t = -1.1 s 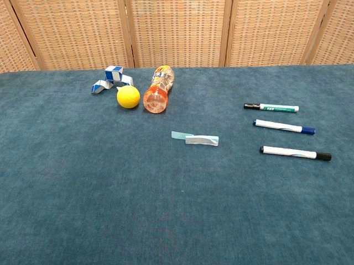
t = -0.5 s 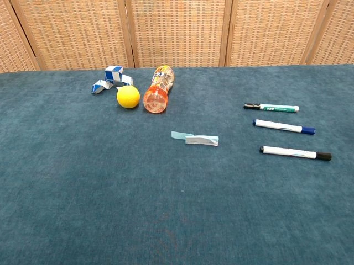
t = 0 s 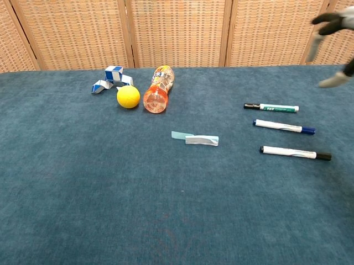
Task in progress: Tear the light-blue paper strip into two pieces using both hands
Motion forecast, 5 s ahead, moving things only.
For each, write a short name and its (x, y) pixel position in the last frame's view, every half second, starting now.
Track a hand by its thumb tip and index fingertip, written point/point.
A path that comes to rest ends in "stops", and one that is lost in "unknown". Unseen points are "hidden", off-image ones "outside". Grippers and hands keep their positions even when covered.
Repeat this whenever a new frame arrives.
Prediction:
light-blue paper strip pad: (202, 140) (202, 140) (202, 140) (202, 140) (202, 140) (202, 140) (202, 129) (204, 107) (203, 96) (198, 94) (195, 93)
thin light-blue paper strip: (183, 136) (183, 136) (183, 136) (183, 136) (183, 136) (183, 136) (182, 126) (182, 107) (182, 95) (177, 92) (172, 90)
left robot hand: outside outside outside outside outside outside outside outside (65, 79)/(78, 38) (128, 92)/(139, 60) (150, 96)/(156, 71)
right robot hand: (320, 84)/(310, 60) (251, 108)/(246, 92) (226, 132)/(223, 119) (216, 141)/(213, 128) (211, 143)/(209, 132) (210, 142)/(209, 135) (209, 129)/(208, 124) (212, 105)/(210, 100) (212, 94)/(211, 89) (208, 92)/(207, 87) (204, 92)/(203, 86)

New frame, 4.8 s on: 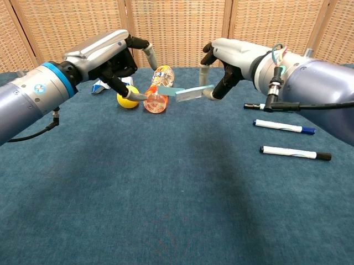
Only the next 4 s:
light-blue paper strip pad: (195, 93) (195, 92) (201, 90) (204, 88) (206, 87) (220, 81) (230, 89) (224, 112) (218, 128)
thin light-blue paper strip: (171, 92) (173, 88) (177, 88) (181, 87) (182, 85) (142, 78) (95, 74) (86, 102) (86, 123)
left robot hand: (146, 98)/(155, 69) (157, 93)/(159, 75) (163, 91)/(165, 78) (168, 88)/(168, 81) (170, 88)/(168, 84) (130, 81)/(129, 77) (83, 78)/(82, 74) (39, 81)/(46, 43) (12, 83)/(25, 20)
right robot hand: (204, 92)/(203, 87) (204, 92)/(204, 86) (210, 89)/(209, 84) (214, 87)/(213, 82) (215, 85)/(214, 80) (228, 80)/(227, 75) (239, 88)/(237, 83) (251, 86)/(245, 51) (258, 83)/(249, 25)

